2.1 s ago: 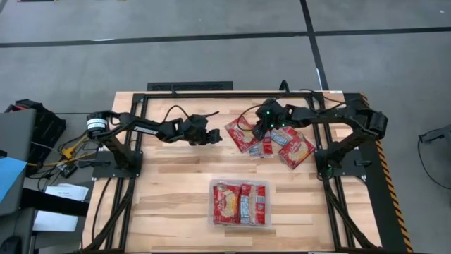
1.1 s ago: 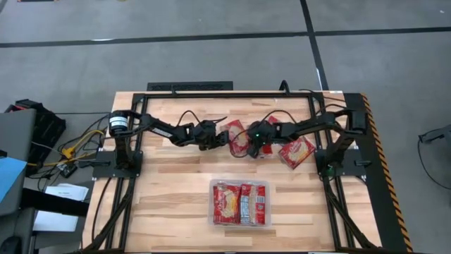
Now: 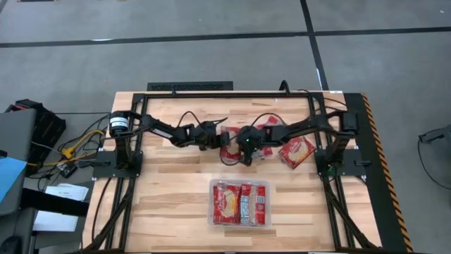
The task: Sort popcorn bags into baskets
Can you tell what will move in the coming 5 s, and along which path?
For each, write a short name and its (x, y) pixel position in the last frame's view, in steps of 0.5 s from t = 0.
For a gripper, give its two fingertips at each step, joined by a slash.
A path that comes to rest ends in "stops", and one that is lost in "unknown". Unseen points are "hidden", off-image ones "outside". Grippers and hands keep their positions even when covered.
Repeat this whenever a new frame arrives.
red popcorn bag: (233, 144) (235, 149) (240, 176) (252, 198) (254, 203) stops
red popcorn bag: (259, 141) (258, 142) (258, 142) (258, 142) (258, 142) (258, 142) (258, 142) (258, 142) (255, 142) (252, 143) (249, 143)
robot's left gripper: (228, 143)/(229, 143) (232, 148)/(232, 148) (238, 173)/(238, 173) (249, 198)/(250, 198) (253, 203)/(254, 203) (252, 201)/(258, 202) (250, 198)/(260, 200) (244, 170)/(254, 173) (236, 145)/(245, 146) (228, 137)/(236, 135) (232, 143)/(239, 140)
robot's right gripper: (238, 149)/(239, 148) (262, 123)/(262, 122) (276, 119)/(277, 119) (276, 125)/(276, 124) (275, 130)/(276, 129) (275, 132)/(276, 131) (276, 131)/(276, 130) (279, 125)/(280, 125) (282, 134)/(282, 134) (271, 143)/(272, 142) (262, 145)/(262, 144)

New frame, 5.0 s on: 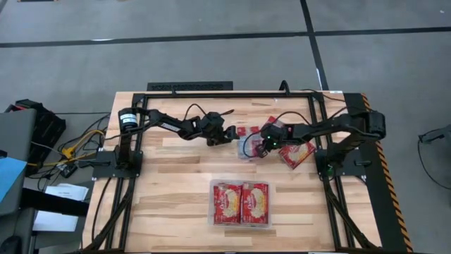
red popcorn bag: (249, 143) (238, 142) (236, 142) (233, 156) (225, 191) (225, 201) stops
red popcorn bag: (281, 133) (281, 133) (281, 133) (281, 133) (281, 133) (281, 133) (281, 133) (281, 133) (276, 133) (265, 135) (255, 138)
robot's left gripper: (232, 143)/(239, 140) (232, 143)/(239, 140) (235, 142)/(237, 141) (237, 149)/(237, 149) (223, 192)/(223, 192) (226, 201)/(227, 201) (225, 203)/(230, 204) (223, 201)/(233, 201) (214, 173)/(224, 173) (217, 143)/(227, 143) (215, 133)/(225, 133)
robot's right gripper: (262, 145)/(262, 144) (245, 142)/(246, 142) (249, 141)/(250, 141) (262, 127)/(263, 126) (268, 125)/(269, 124) (268, 131)/(268, 130) (268, 134)/(268, 133) (268, 133)/(268, 132) (283, 129)/(284, 128) (283, 136)/(284, 135) (249, 135)/(249, 135)

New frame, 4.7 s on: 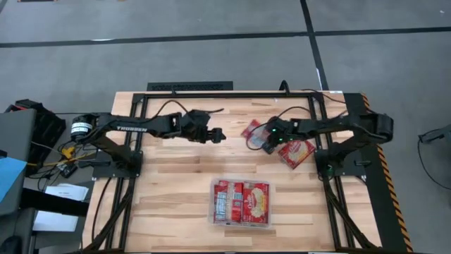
red popcorn bag: (260, 136) (252, 139) (246, 142) (241, 145) (238, 148) (242, 149) (240, 160) (234, 175) (228, 191) (226, 197) (226, 197)
robot's left gripper: (216, 137)/(226, 137) (217, 135)/(227, 135) (227, 150)/(237, 148) (229, 147)/(238, 144) (233, 145)/(236, 145) (237, 146)/(237, 146) (245, 139)/(245, 139) (228, 169)/(228, 169) (231, 186)/(231, 186) (223, 181)/(223, 181) (220, 178)/(220, 178)
robot's right gripper: (268, 141)/(269, 140) (254, 134)/(254, 133) (256, 143)/(257, 143) (244, 153)/(244, 153) (239, 155)/(239, 155) (241, 149)/(241, 148) (260, 132)/(260, 132) (277, 126)/(277, 125) (280, 125)/(281, 124) (269, 135)/(270, 134) (265, 139)/(266, 139)

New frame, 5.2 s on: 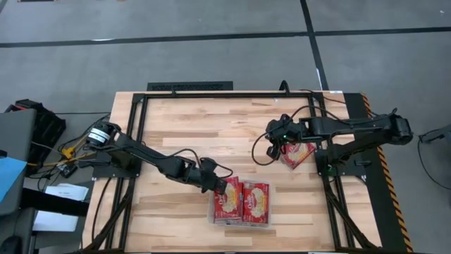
red popcorn bag: (297, 151) (297, 151) (297, 151) (297, 151) (297, 151) (297, 151) (297, 151) (290, 150) (262, 148) (247, 151) (246, 150)
robot's left gripper: (222, 183)/(222, 183) (225, 182)/(225, 182) (229, 182)/(229, 182) (227, 166)/(227, 166) (210, 148)/(210, 148) (208, 153)/(208, 153) (209, 149)/(211, 150) (217, 141)/(225, 144) (225, 140)/(232, 142) (230, 144)/(237, 144) (226, 154)/(233, 154)
robot's right gripper: (265, 138)/(266, 137) (266, 137)/(266, 136) (267, 138)/(267, 137) (246, 166)/(246, 165) (234, 187)/(234, 187) (240, 192)/(240, 191) (288, 152)/(288, 151) (292, 153)/(292, 153) (255, 152)/(255, 152) (257, 155)/(257, 155) (255, 166)/(255, 166)

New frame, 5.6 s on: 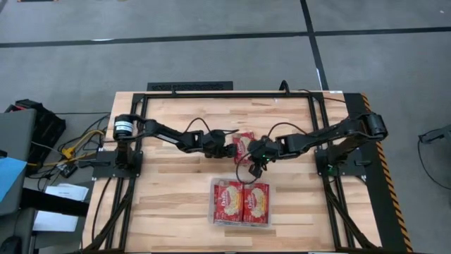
red popcorn bag: (245, 148) (244, 148) (243, 147) (245, 149) (246, 168) (249, 189) (253, 195) (253, 198) (255, 201) stops
robot's left gripper: (231, 155)/(238, 154) (233, 153)/(240, 153) (237, 155)/(242, 154) (244, 152)/(244, 152) (238, 181)/(238, 181) (251, 199)/(251, 199) (256, 207)/(256, 207) (254, 208)/(256, 208) (255, 212)/(264, 213) (255, 208)/(266, 209) (249, 207)/(260, 208)
robot's right gripper: (247, 160)/(247, 159) (254, 160)/(255, 159) (247, 161)/(248, 160) (262, 148)/(263, 148) (275, 147)/(275, 146) (277, 157)/(278, 156) (281, 163)/(281, 162) (281, 163)/(281, 163) (281, 164)/(281, 163) (283, 173)/(283, 172) (280, 192)/(280, 191)

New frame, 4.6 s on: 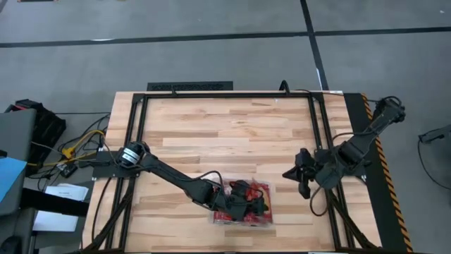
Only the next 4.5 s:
robot's left gripper: (258, 209)/(268, 209) (246, 206)/(257, 207) (238, 190)/(246, 198) (184, 152)/(181, 169) (155, 151)/(144, 164) (165, 169)/(154, 180) (168, 170)/(158, 181) (171, 174)/(164, 186) stops
robot's right gripper: (283, 176)/(283, 175) (278, 199)/(278, 198) (267, 212)/(266, 211) (306, 141)/(306, 139) (314, 128)/(313, 127) (285, 145)/(285, 144) (283, 139)/(284, 138) stops

